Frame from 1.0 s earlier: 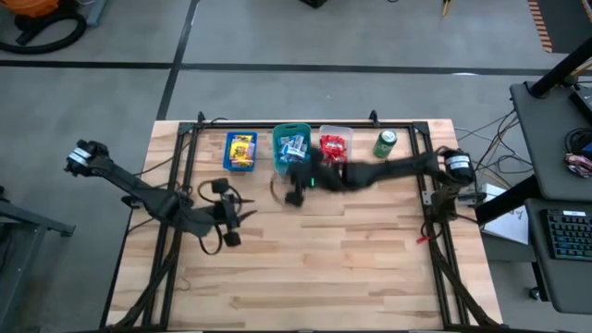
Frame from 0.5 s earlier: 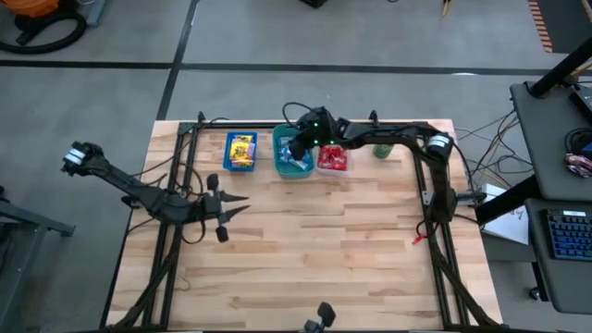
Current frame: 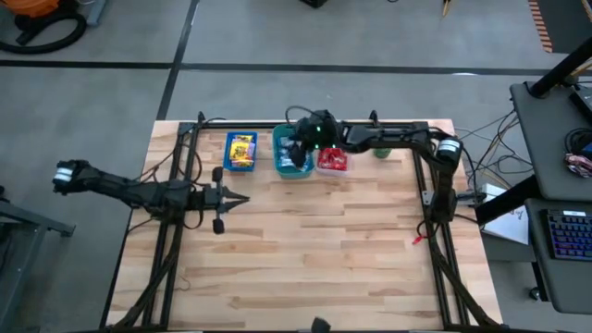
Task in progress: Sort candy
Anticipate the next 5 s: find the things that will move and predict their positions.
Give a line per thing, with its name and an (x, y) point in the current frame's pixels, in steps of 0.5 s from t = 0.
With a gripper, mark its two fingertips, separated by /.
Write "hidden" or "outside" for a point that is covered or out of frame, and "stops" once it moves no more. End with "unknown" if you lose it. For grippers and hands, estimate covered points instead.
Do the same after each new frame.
robot's left gripper: (250, 199)/(250, 200) (240, 205)/(240, 205) (234, 206)/(234, 206) (238, 191)/(238, 191) stops
robot's right gripper: (284, 146)/(288, 138) (303, 170)/(304, 161) (338, 185)/(338, 178) (354, 185)/(354, 178) (359, 198)/(359, 191) (372, 199)/(372, 191) (374, 208)/(373, 200) (374, 197)/(374, 190) (373, 191)/(374, 183) stops

